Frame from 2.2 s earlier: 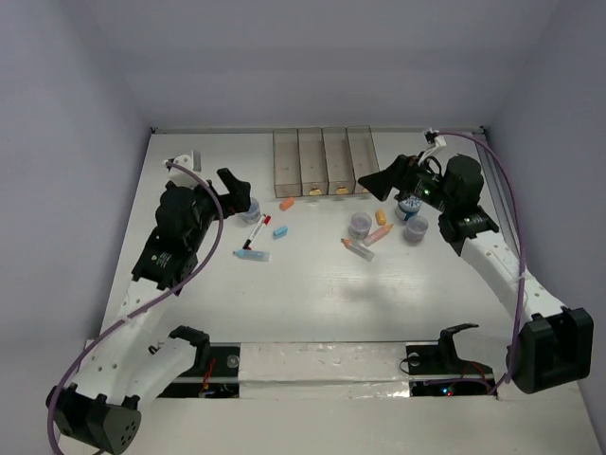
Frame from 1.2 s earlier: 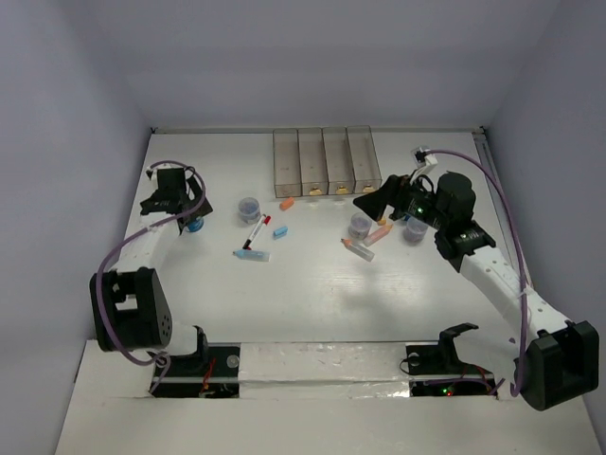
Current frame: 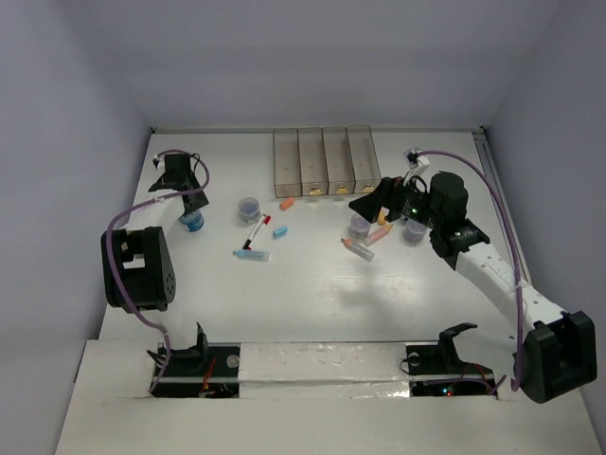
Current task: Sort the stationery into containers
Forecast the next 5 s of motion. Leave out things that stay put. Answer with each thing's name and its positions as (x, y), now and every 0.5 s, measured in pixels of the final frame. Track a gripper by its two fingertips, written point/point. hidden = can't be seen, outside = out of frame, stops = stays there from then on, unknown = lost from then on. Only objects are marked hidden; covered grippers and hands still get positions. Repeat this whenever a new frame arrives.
blue patterned jar: (191, 219) (243, 130) (277, 128) (287, 139) (286, 144) (285, 148) (285, 148) (285, 148) (285, 148) hidden hidden
blue patterned jar: (408, 207) (408, 207) hidden hidden hidden hidden (408, 207) (408, 207) (377, 192) (299, 157) (285, 158)
left gripper: (187, 213)/(207, 203) (235, 131)/(254, 124) (269, 128)/(288, 122) (279, 136)/(298, 132) (277, 135)/(302, 131) (275, 96)/(298, 108) (258, 98)/(277, 121) (239, 172)/(258, 188) (243, 194)/(259, 210) (238, 193)/(255, 206) (236, 193)/(253, 206)
right gripper: (348, 205)/(373, 223) (349, 203)/(373, 222) (347, 207)/(370, 225) (346, 209)/(367, 226) (348, 206)/(366, 223) (367, 195)/(384, 206) (387, 191)/(407, 196) (394, 199)/(416, 205) (367, 187)/(386, 195) (294, 155)/(307, 166) (279, 155)/(293, 161)

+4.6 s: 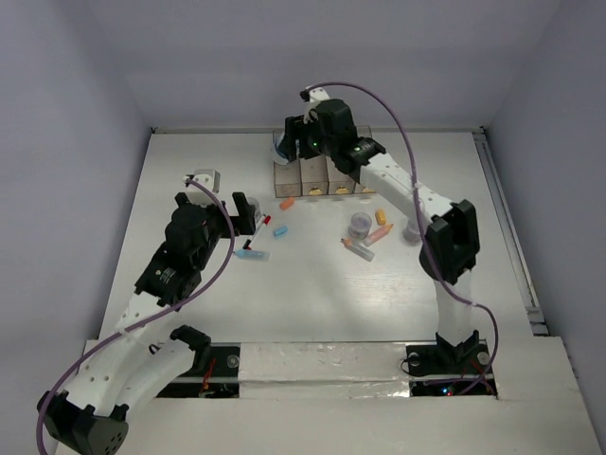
blue patterned jar: (284, 150) (285, 160) (286, 170) hidden (287, 174) stops
clear jar of paper clips: (249, 209) (249, 209) (249, 209) (249, 209) (249, 209) (249, 209) (249, 208) (315, 149) (361, 115) (359, 136) (358, 151)
left gripper: (237, 193)/(254, 206) (236, 193)/(253, 206) (236, 193)/(252, 206) (226, 193)/(241, 204) (214, 192)/(230, 202) (214, 192)/(230, 201) (215, 192)/(231, 201) (216, 192)/(233, 201) stops
right gripper: (280, 149)/(292, 160) (279, 156)/(294, 162) (277, 164)/(296, 163) (253, 193)/(272, 185) (244, 213)/(263, 203) (243, 219)/(262, 209) (243, 218)/(260, 208) (307, 158)/(324, 156) (353, 124)/(370, 126) (350, 133)/(369, 134) (352, 143)/(372, 145)

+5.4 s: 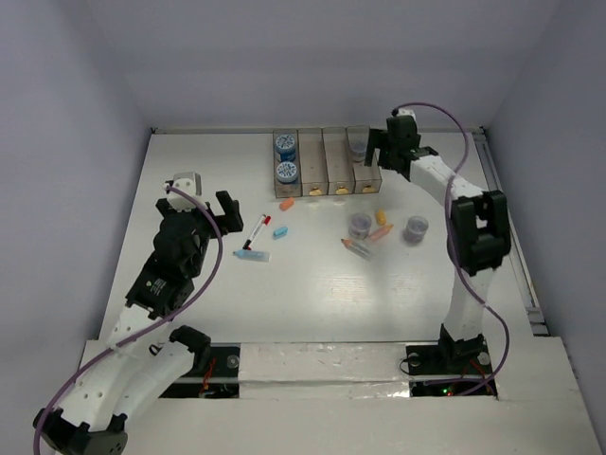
clear jar of paper clips: (415, 228) (415, 228) (416, 224) (401, 174) (381, 166) (362, 159) (361, 160) (363, 166) stops
clear jar of paper clips: (360, 226) (360, 226) (360, 226) (360, 226) (360, 226) (360, 226) (360, 226) (360, 226) (360, 226) (359, 224) (358, 200)
left gripper: (221, 191)/(238, 201) (217, 203)/(241, 206) (213, 209)/(242, 208) (222, 204)/(246, 208) (227, 198)/(246, 206) stops
right gripper: (367, 166)/(384, 168) (391, 204)/(419, 214) (397, 215)/(435, 230) (389, 173)/(413, 181) (370, 163)/(391, 168) (354, 155)/(373, 157) (351, 155)/(372, 158) (348, 165)/(373, 167) (351, 207)/(374, 207) (346, 223)/(371, 222) (349, 198)/(369, 198)

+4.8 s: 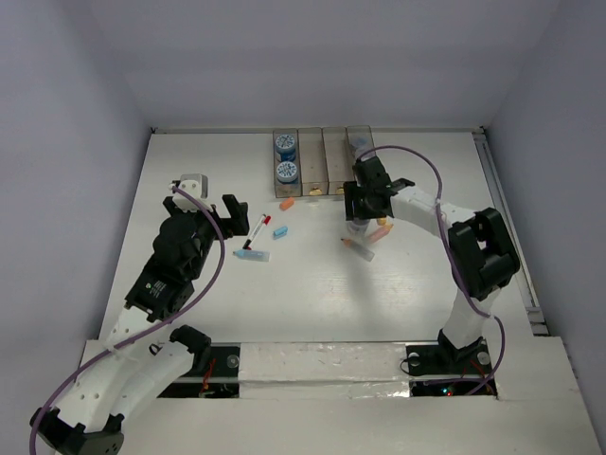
clear jar of paper clips: (357, 221) (360, 169) (367, 167) (366, 173) stops
red-capped marker: (259, 232) (259, 232) (259, 232) (259, 232) (259, 232) (259, 232) (259, 232) (259, 232) (263, 217) (302, 134) (341, 140)
black-capped marker: (254, 232) (254, 232) (254, 232) (254, 232) (254, 232) (254, 232) (253, 232) (247, 230) (241, 229) (241, 229) hidden
left gripper: (226, 195)/(246, 204) (229, 194)/(247, 203) (232, 194)/(249, 204) (239, 192)/(252, 208) (248, 203)/(260, 219) (248, 234)/(266, 232) (248, 238)/(267, 236) (253, 237)/(266, 236) (259, 224)/(269, 224) (298, 146)/(305, 141) (336, 149)/(344, 145)
right gripper: (347, 220)/(368, 218) (351, 167)/(371, 168) (359, 165)/(378, 166) (358, 170)/(379, 171) (362, 183)/(381, 189) (370, 210)/(383, 226) stops

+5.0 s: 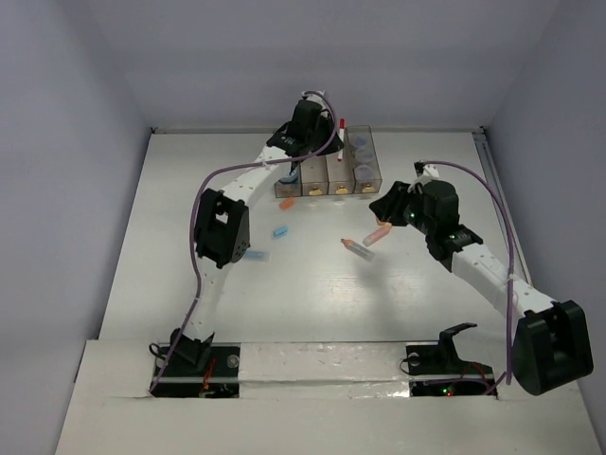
red-capped marker: (341, 139) (344, 169) (345, 174) stops
black-capped marker: hidden hidden (241, 229) (241, 229) (241, 229) (242, 223) (269, 171) (329, 144) (341, 146) (335, 171) (334, 176)
left gripper: (336, 149)/(344, 145) (330, 150)/(350, 141) (256, 175)/(278, 165) (231, 217)/(253, 208) (231, 232)/(252, 224) (238, 226)/(250, 222) (267, 177)/(275, 174) (326, 150)/(333, 147) (338, 151)/(345, 149) (336, 156)/(353, 151) (323, 142)/(340, 139)
right gripper: (369, 206)/(383, 222) (369, 206)/(383, 222) (369, 206)/(383, 222) (369, 206)/(383, 222) (369, 206)/(383, 222) (368, 206)/(383, 222) (368, 206)/(383, 222) (368, 206)/(383, 222) (368, 206)/(382, 222) (368, 207)/(381, 223) (345, 221)/(363, 233)

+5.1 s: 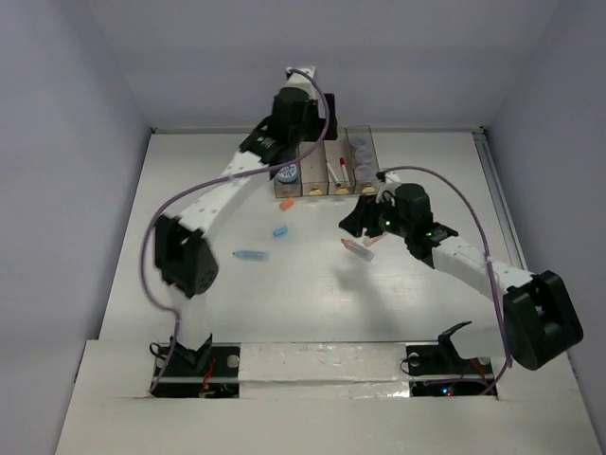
blue highlighter: (252, 255) (252, 255) (252, 255) (252, 253) (248, 247) (270, 181) (276, 197) (276, 196) (269, 201) (262, 202) (254, 193)
left gripper: (320, 138)/(336, 136) (207, 144)/(245, 149) (202, 187)/(241, 195) (212, 191)/(244, 205) (213, 194)/(245, 205) (219, 206)/(262, 212) (241, 203)/(280, 222) (249, 198)/(285, 216) (253, 199)/(282, 211) (259, 209)/(272, 214) (248, 207)/(264, 212)
right gripper: (340, 225)/(359, 236) (284, 252)/(305, 262) (236, 249)/(256, 266) (242, 250)/(255, 260) (240, 247)/(251, 254) (262, 176)/(276, 190) (268, 193)/(283, 205) (268, 193)/(284, 207) (262, 199)/(282, 212) (263, 207)/(291, 222) (283, 217)/(307, 237)

